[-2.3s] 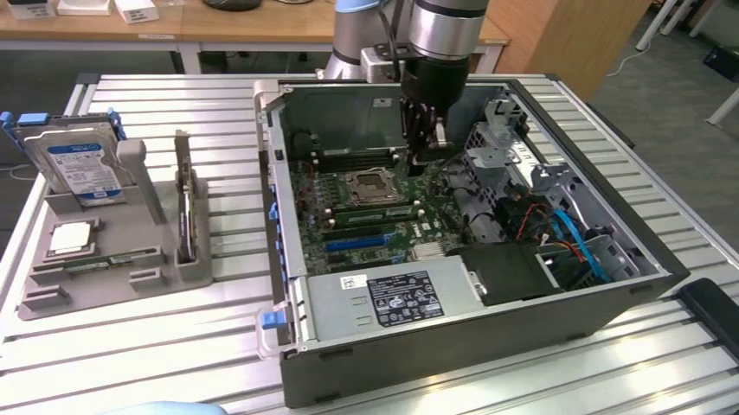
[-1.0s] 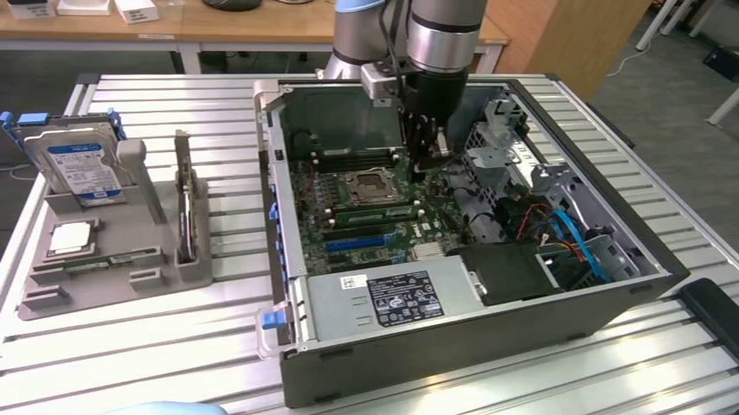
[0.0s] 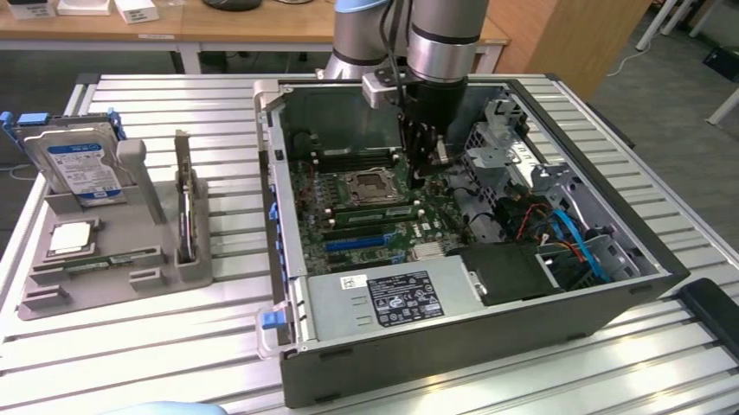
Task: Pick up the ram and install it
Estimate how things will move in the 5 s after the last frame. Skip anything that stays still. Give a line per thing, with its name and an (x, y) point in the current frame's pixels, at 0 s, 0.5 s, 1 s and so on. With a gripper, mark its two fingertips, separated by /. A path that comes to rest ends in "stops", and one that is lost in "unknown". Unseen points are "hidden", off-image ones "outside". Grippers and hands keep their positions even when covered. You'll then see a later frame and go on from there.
gripper: (414, 185)/(414, 186) (414, 186)/(414, 186) (413, 187)/(413, 187) (413, 190)/(413, 190) (413, 193)/(413, 194) (413, 197)/(413, 197) (413, 199)/(413, 199) stops

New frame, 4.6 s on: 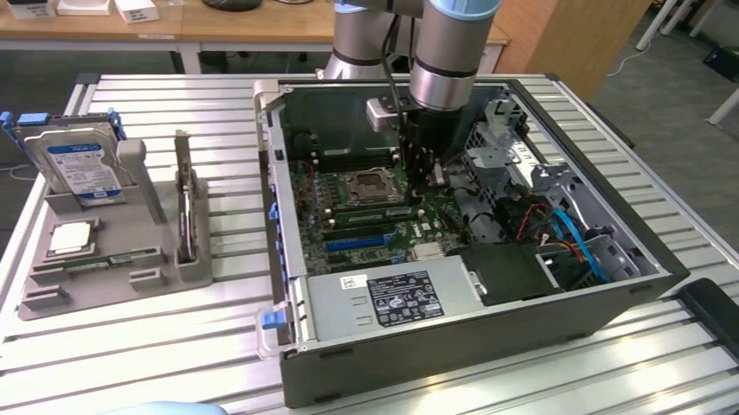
gripper: (411, 202)/(411, 202) (411, 203)/(411, 203) (411, 204)/(411, 204) (411, 204)/(411, 204) (411, 205)/(411, 205) (410, 204)/(410, 204) (409, 203)/(409, 204) (402, 204)/(402, 204) (390, 205)/(390, 205) (379, 206)/(379, 206) (371, 206)/(372, 206)

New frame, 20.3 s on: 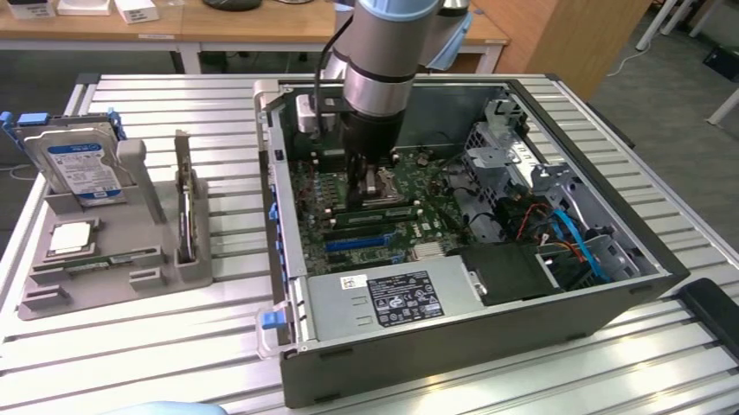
gripper: (353, 206)/(353, 206) (355, 201)/(355, 202) (359, 197)/(359, 197) (363, 192)/(363, 192) (367, 188)/(367, 188) (370, 184)/(370, 184) (373, 179)/(373, 179) (378, 176)/(378, 176) (384, 174)/(384, 174) stops

